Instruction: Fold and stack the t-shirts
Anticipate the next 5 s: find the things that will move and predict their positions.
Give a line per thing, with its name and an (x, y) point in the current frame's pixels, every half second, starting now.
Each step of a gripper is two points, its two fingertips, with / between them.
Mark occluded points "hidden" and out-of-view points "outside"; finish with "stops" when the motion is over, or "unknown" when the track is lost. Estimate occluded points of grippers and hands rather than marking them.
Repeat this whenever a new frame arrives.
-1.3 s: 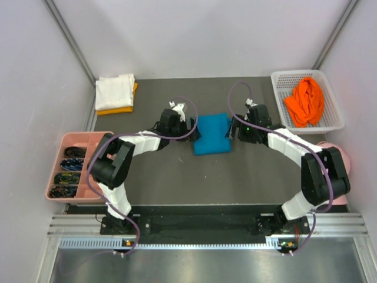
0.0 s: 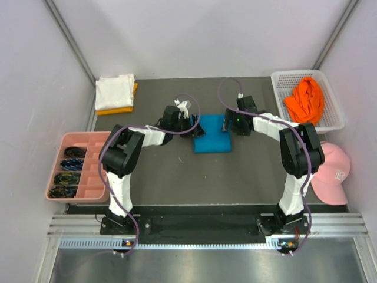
folded blue t-shirt: (212, 134) (212, 129) (212, 124) (211, 120) (203, 103) (176, 98) (152, 90) (133, 86) (127, 81) (122, 80) (120, 83)
robot's left gripper: (196, 133)/(205, 133) (200, 134)/(208, 133) (205, 136)/(205, 136) (205, 120)/(205, 120) (200, 101)/(200, 102) (172, 93)/(173, 93) (148, 84)/(148, 84) (127, 82)/(127, 82) (125, 79)/(126, 79) (113, 78)/(113, 78) (112, 80)/(112, 80)
robot's right gripper: (223, 130)/(237, 133) (224, 132)/(238, 135) (225, 133)/(239, 136) (230, 139)/(245, 142) (230, 141)/(245, 145) (228, 140)/(242, 144) (225, 140)/(239, 144) (221, 137)/(235, 140) (219, 136)/(233, 139) (217, 135)/(231, 138) (215, 134)/(228, 137)

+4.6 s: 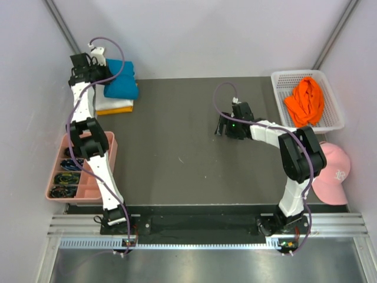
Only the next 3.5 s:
folded blue t-shirt: (121, 80) (120, 84) (120, 88) (119, 89) stops
robot's left gripper: (113, 78)/(113, 78) (112, 83)/(112, 83) (112, 88)/(112, 88) (109, 92)/(109, 92) (94, 88)/(112, 92) (89, 75)/(109, 79) (111, 71)/(131, 70) (147, 98)/(167, 98)
robot's right gripper: (216, 134)/(229, 137) (214, 134)/(228, 136) (212, 132)/(225, 135) (211, 132)/(225, 135) (210, 132)/(224, 134) (210, 133)/(223, 135) (212, 142)/(225, 143) (217, 142)/(233, 141)

